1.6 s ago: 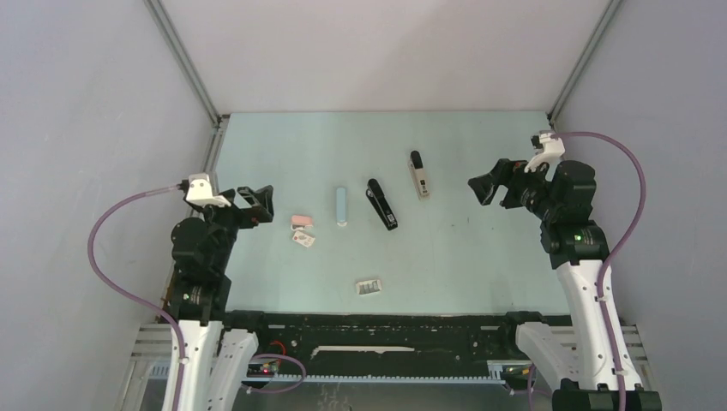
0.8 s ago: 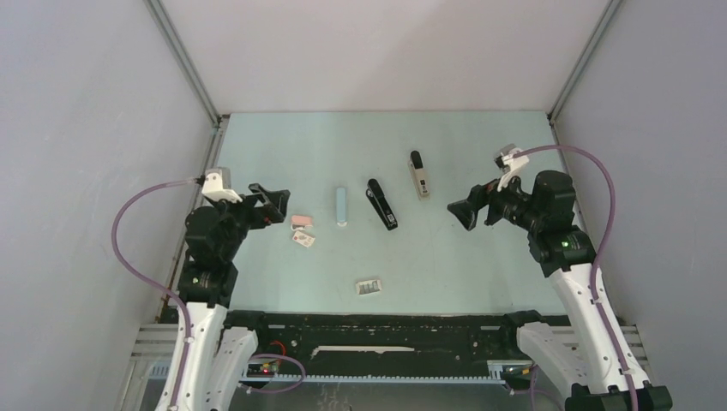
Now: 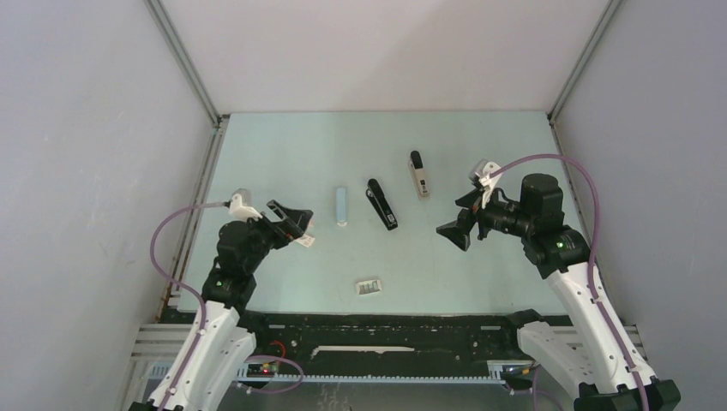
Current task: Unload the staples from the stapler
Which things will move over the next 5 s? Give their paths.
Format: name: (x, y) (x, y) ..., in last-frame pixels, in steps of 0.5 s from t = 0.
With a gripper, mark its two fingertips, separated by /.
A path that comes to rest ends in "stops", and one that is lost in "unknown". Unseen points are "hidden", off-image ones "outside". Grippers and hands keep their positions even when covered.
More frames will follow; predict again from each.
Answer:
robot's left gripper: (289, 222)/(310, 211) (289, 222)/(310, 211) (283, 223)/(304, 210) (282, 228)/(304, 214) (285, 231)/(310, 219) (285, 229)/(313, 219) (286, 228)/(313, 218) (281, 233)/(309, 220) (289, 216)/(318, 209) (304, 194)/(334, 192) (279, 190)/(312, 193)
robot's right gripper: (437, 228)/(455, 203) (436, 231)/(453, 204) (436, 231)/(452, 204) (435, 232)/(451, 205) (435, 232)/(450, 205) (435, 232)/(450, 205) (434, 233)/(450, 205) (434, 233)/(450, 205) (433, 233)/(449, 206) (422, 235)/(437, 210) (396, 196)/(415, 176)

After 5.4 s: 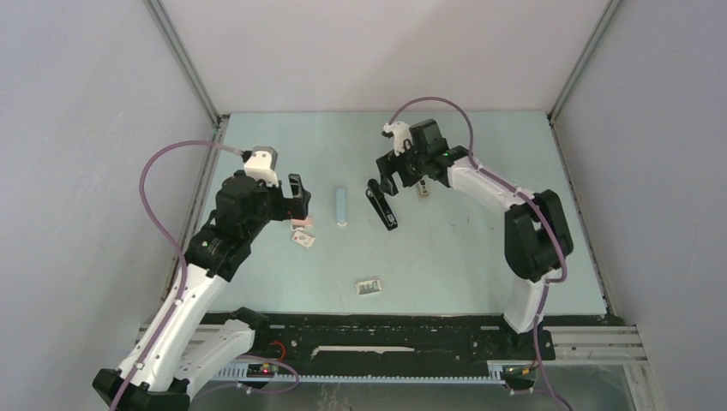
black stapler: (382, 204) (382, 204) (384, 205) (413, 217) (431, 220) (437, 220) (437, 221) (435, 221) (430, 221) (425, 221) (424, 221)
robot's left gripper: (275, 190)/(309, 193) (273, 190)/(307, 193) (272, 190)/(306, 193) (278, 192)/(311, 196) (304, 200)/(332, 204) (333, 221)/(352, 221) (360, 224)/(383, 239) (379, 230)/(396, 258) (404, 211)/(419, 235) (413, 207)/(422, 220) (414, 209)/(420, 218)
robot's right gripper: (382, 189)/(401, 175) (373, 207)/(389, 197) (382, 207)/(387, 204) (409, 213)/(414, 210) (435, 214)/(439, 212) (439, 215)/(442, 214) (439, 215)/(442, 217) (438, 212)/(442, 215) (433, 212)/(435, 217) (427, 213)/(429, 219) (425, 213)/(427, 218)

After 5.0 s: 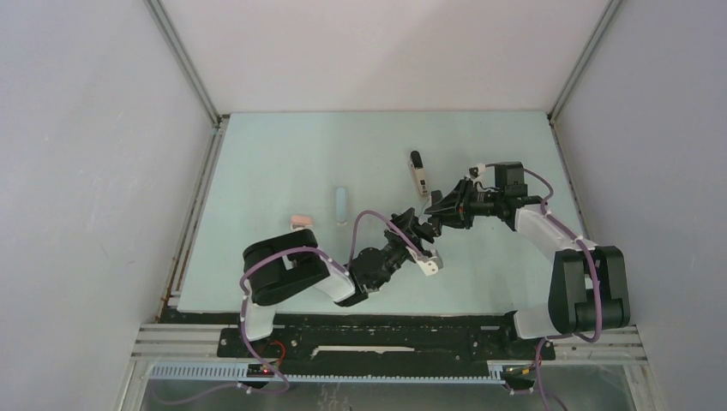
black stapler: (424, 221) (418, 221) (404, 219) (394, 220) (397, 227) (400, 228) (402, 224) (405, 219) (414, 214) stops
robot's left gripper: (415, 209)/(420, 218) (412, 209)/(417, 218) (398, 206)/(405, 215) (394, 210)/(402, 221) (401, 224)/(407, 236) (401, 224)/(406, 236) (399, 226)/(404, 238) (387, 230)/(392, 241) (391, 223)/(395, 234) (400, 224)/(405, 234) (410, 224)/(416, 233)
robot's right gripper: (425, 213)/(427, 218) (422, 207)/(428, 225) (434, 204)/(439, 221) (449, 228)/(451, 200) (424, 239)/(415, 209) (411, 237)/(405, 221) (409, 234)/(406, 226) (424, 227)/(423, 218) (437, 224)/(436, 216) (433, 231)/(432, 223) (421, 243)/(418, 228)

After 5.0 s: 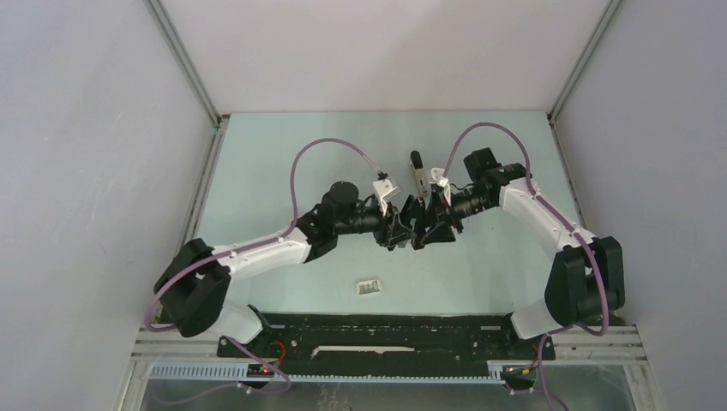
black stapler: (411, 217) (407, 214) (402, 211) (401, 211) (401, 212) (424, 204) (486, 195) (494, 188) (483, 173) (476, 164) (475, 165)
robot's left gripper: (410, 224)/(416, 233) (410, 225)/(415, 232) (409, 215)/(413, 222) (408, 214)/(412, 221) (395, 202)/(406, 222) (351, 201)/(372, 221) (326, 224)/(352, 234) (321, 226)/(347, 235) stops
robot's right gripper: (421, 242)/(418, 228) (420, 250)/(412, 230) (409, 253)/(405, 240) (404, 243)/(402, 237) (407, 246)/(404, 240) (426, 234)/(426, 229) (479, 223)/(485, 219) (507, 220)/(514, 216) (493, 194)/(500, 190) (486, 184)/(493, 179) (482, 181)/(489, 177)

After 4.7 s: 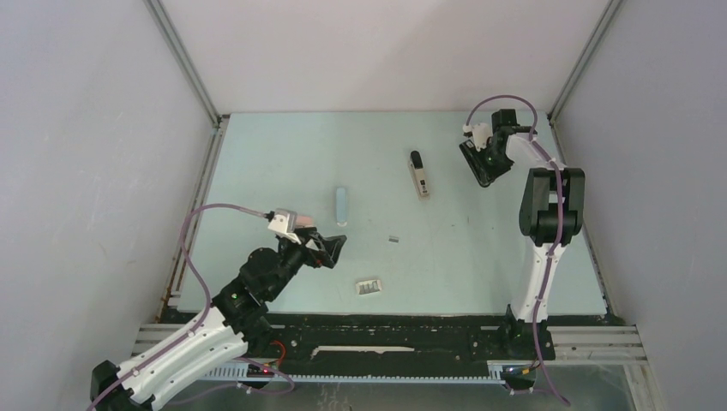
light blue stapler: (341, 205) (341, 205) (341, 205) (341, 205) (341, 205) (341, 205) (340, 205) (341, 208) (357, 217) (374, 225) (380, 235)
robot's left gripper: (317, 228)/(344, 235) (318, 229)/(345, 236) (318, 230)/(346, 234) (321, 209)/(351, 208) (324, 208)/(354, 208) (331, 203)/(349, 202) (338, 205)/(344, 205) (332, 200)/(340, 201) (353, 211)/(360, 213) (371, 219)/(376, 222) (375, 227)/(380, 232)
robot's right gripper: (485, 182)/(491, 179) (478, 178)/(487, 173) (477, 162)/(498, 149) (427, 223)/(434, 197) (429, 228)/(436, 204) (429, 227)/(436, 203) (429, 227)/(436, 203) (429, 227)/(435, 203) (427, 231)/(431, 209) (429, 229)/(432, 207) (425, 246)/(426, 221)

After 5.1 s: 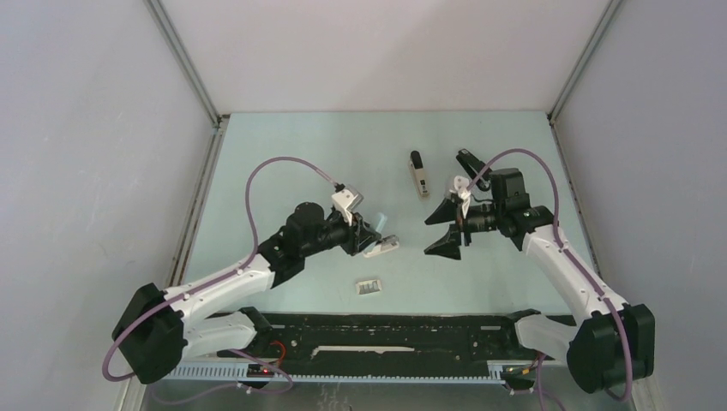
light blue stapler: (381, 237) (394, 233) (396, 228) (391, 226) (388, 227) (385, 229) (384, 231) (384, 236) (386, 237) (393, 229) (392, 222)
robot's left gripper: (375, 230)/(380, 235) (387, 224)/(391, 228) (390, 218)/(394, 221) (385, 217)/(388, 218) (383, 216)/(385, 216) (379, 222)/(380, 219) (374, 223)/(374, 218) (371, 228)/(370, 222) (372, 232)/(371, 226) (387, 225)/(387, 220) (388, 219)/(386, 214)
robot's right gripper: (424, 250)/(425, 223) (419, 238)/(423, 218) (412, 233)/(414, 227) (407, 232)/(407, 230) (406, 231)/(406, 230) (402, 234)/(403, 237) (402, 233)/(404, 239) (401, 234)/(404, 241) (403, 235)/(405, 242) (407, 220)/(407, 231) (426, 205)/(424, 211)

